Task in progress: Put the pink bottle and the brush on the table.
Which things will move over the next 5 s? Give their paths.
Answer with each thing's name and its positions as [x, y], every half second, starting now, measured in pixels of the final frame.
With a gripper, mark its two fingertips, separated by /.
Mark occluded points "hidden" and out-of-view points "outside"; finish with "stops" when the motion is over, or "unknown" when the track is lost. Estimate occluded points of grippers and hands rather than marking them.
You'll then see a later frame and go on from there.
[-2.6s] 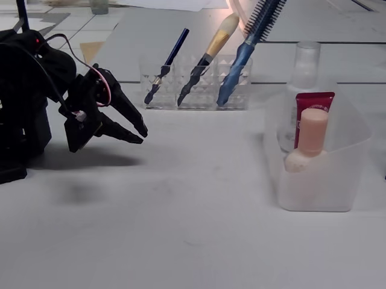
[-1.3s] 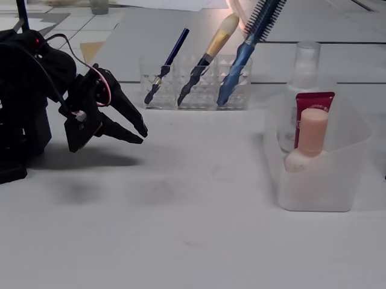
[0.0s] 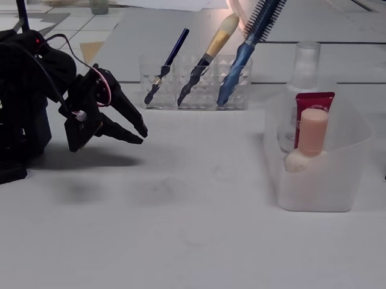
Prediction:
gripper: [143, 141]/[144, 140] [143, 141]/[144, 140] [143, 141]/[144, 140] [146, 129]/[147, 128] [155, 115]/[156, 113] [163, 111]/[164, 110] [181, 106]/[181, 105] [200, 109]/[200, 108] [220, 111]/[221, 111] [235, 127]/[236, 126] [254, 136]/[257, 126]

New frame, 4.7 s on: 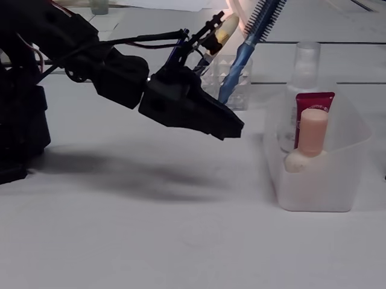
gripper: [242, 132]/[244, 128] [262, 140]/[265, 127] [280, 139]/[282, 121] [302, 138]/[303, 118] [318, 140]/[316, 118] [333, 139]/[329, 118] [341, 147]/[336, 126] [348, 143]/[343, 128] [346, 135]/[341, 123] [343, 140]/[339, 128] [344, 133]/[341, 124]

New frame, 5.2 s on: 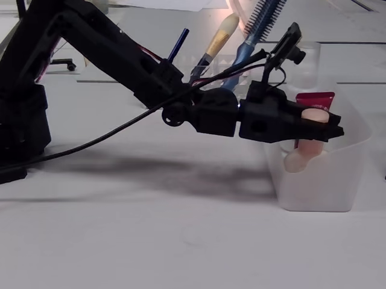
pink bottle: [308, 156] [307, 155] [305, 151] [303, 132] [288, 116] [269, 101] [250, 86] [211, 101] [166, 125] [122, 149] [95, 173]
gripper: [345, 131]/[342, 122] [341, 135]/[339, 128] [333, 142]/[332, 136] [333, 115]/[332, 109] [320, 105]/[319, 98] [332, 79]/[332, 72] [292, 54]/[293, 48] [244, 54]/[245, 50] [192, 94]/[198, 90] [141, 133]/[153, 129] [81, 174]/[99, 168]

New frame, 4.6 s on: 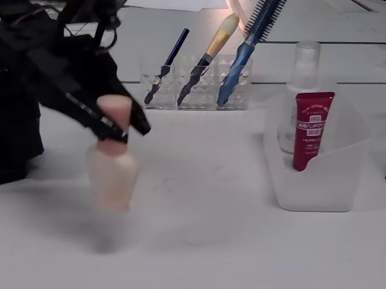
pink bottle: [113, 154] [90, 178] [68, 203] [53, 221] [49, 227] [46, 232] [46, 232] [46, 232] [46, 232] [45, 233] [43, 233]
gripper: [130, 140]/[143, 135] [68, 180]/[88, 174] [48, 205]/[70, 199] [38, 220]/[61, 213] [39, 235]/[60, 228] [40, 240]/[60, 233] [41, 246]/[71, 236] [40, 245]/[110, 222] [38, 235]/[130, 209] [33, 210]/[132, 195] [25, 175]/[133, 166]

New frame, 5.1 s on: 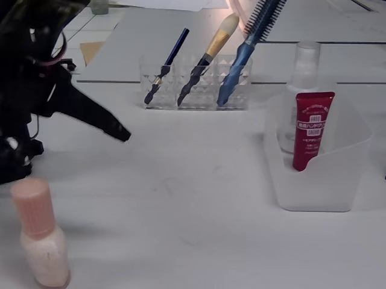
gripper: [32, 163]/[135, 155] [54, 113]/[151, 98] [170, 69]/[213, 43] [216, 29]/[217, 10] [230, 32]/[213, 19] [228, 45]/[210, 36] [229, 43]/[212, 36] [229, 51]/[213, 44] [230, 49]/[216, 44] [230, 49]/[220, 45] [230, 45]/[223, 43]

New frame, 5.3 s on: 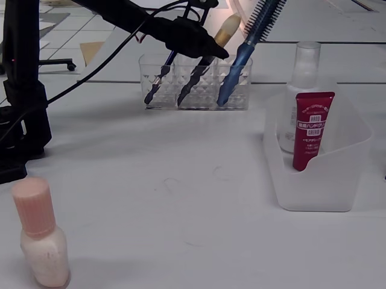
makeup brush with black and gold handle: [208, 59] [207, 59] [210, 53] [207, 31] [203, 5] [193, 9] [183, 13] [150, 54] [128, 108] [107, 163] [94, 196]
gripper: [229, 52]/[222, 49] [229, 55]/[225, 54] [230, 47]/[228, 46] [229, 21]/[228, 20] outside outside [214, 11]/[213, 10] [175, 71]/[176, 70] [130, 154]/[131, 153] [133, 192]/[134, 191] [118, 222]/[120, 221]

